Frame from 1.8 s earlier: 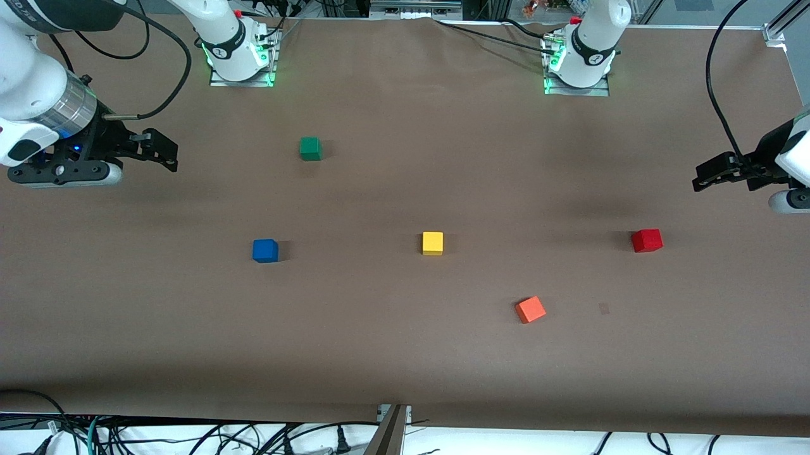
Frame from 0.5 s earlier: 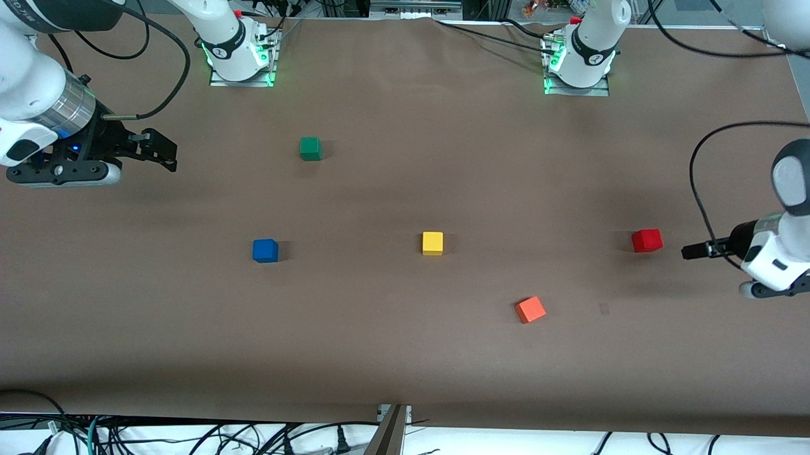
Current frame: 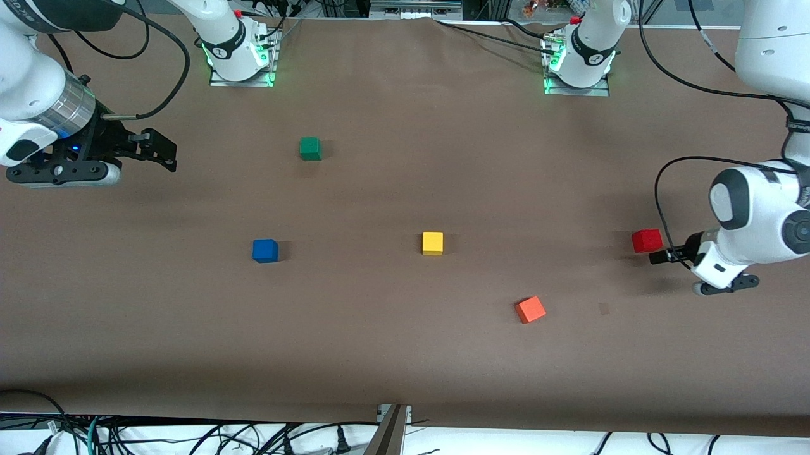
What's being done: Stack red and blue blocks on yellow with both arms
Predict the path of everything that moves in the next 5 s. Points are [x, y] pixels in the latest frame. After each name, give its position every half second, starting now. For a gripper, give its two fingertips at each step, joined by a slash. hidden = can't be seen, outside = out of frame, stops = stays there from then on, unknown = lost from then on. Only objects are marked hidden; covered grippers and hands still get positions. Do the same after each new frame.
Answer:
red block: [647, 240] [646, 240] [641, 243] [571, 243] [500, 244] [464, 244] hidden hidden hidden hidden hidden
robot's left gripper: [653, 260]/[687, 253] [638, 247]/[666, 242] [642, 248]/[661, 245] [604, 266]/[626, 268] [500, 252]/[522, 254] [442, 241]/[463, 240] [430, 235]/[451, 235] [423, 235]/[444, 235] [423, 237]/[444, 236] [421, 239]/[442, 238] [418, 243]/[451, 241]
robot's right gripper: [123, 170]/[173, 168] [123, 170]/[173, 168] [123, 170]/[173, 168] [123, 170]/[173, 168] [149, 177]/[199, 172] [186, 222]/[229, 217] [229, 259]/[264, 256] [245, 258]/[277, 259] [250, 257]/[275, 257] stops

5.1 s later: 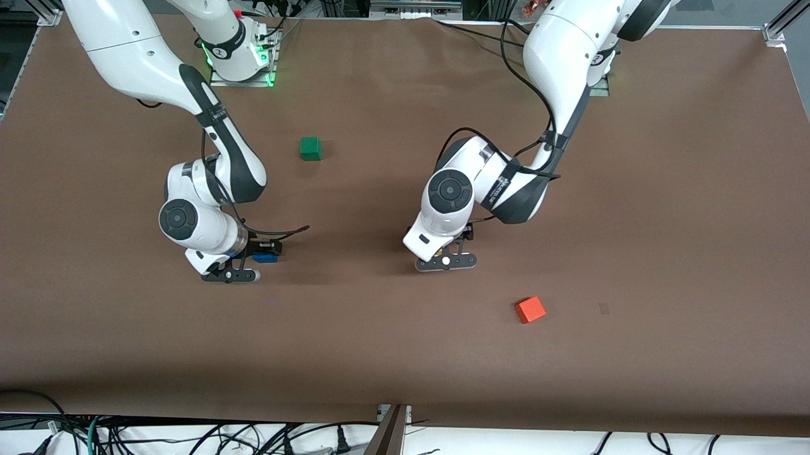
blue block: [265, 250] [270, 248] [313, 228] [398, 217] hidden hidden hidden hidden hidden [433, 222] [433, 222]
robot's left gripper: [419, 243]/[454, 240] [487, 273]/[526, 263] [616, 275]/[662, 265] [713, 253]/[763, 243] [708, 195]/[758, 186] [698, 191]/[749, 185] stops
robot's right gripper: [251, 252]/[276, 252] [258, 252]/[277, 252] [300, 227]/[321, 229] [386, 214]/[408, 217] [421, 222]/[442, 224] [424, 222]/[445, 223] [423, 223]/[445, 224] [421, 223]/[447, 224] [414, 226]/[442, 228] [367, 233]/[406, 235] [274, 224]/[318, 223]

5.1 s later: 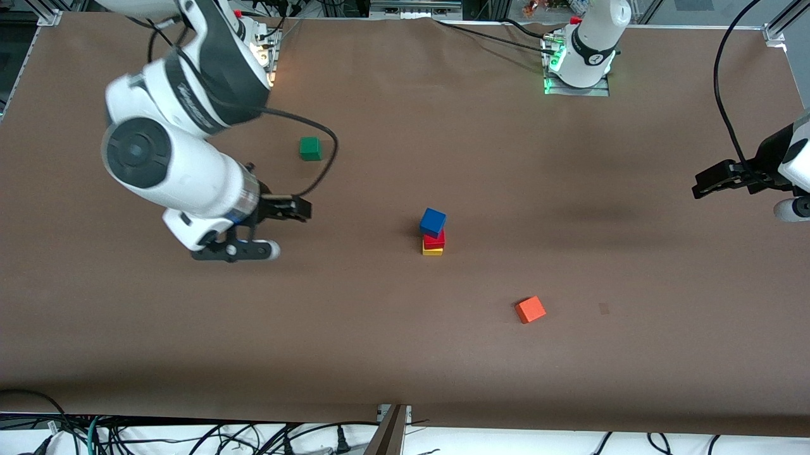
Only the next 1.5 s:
robot's right gripper: [258, 218]/[302, 217] [180, 167]/[228, 164] [128, 147]/[176, 143] [117, 150]/[166, 146]

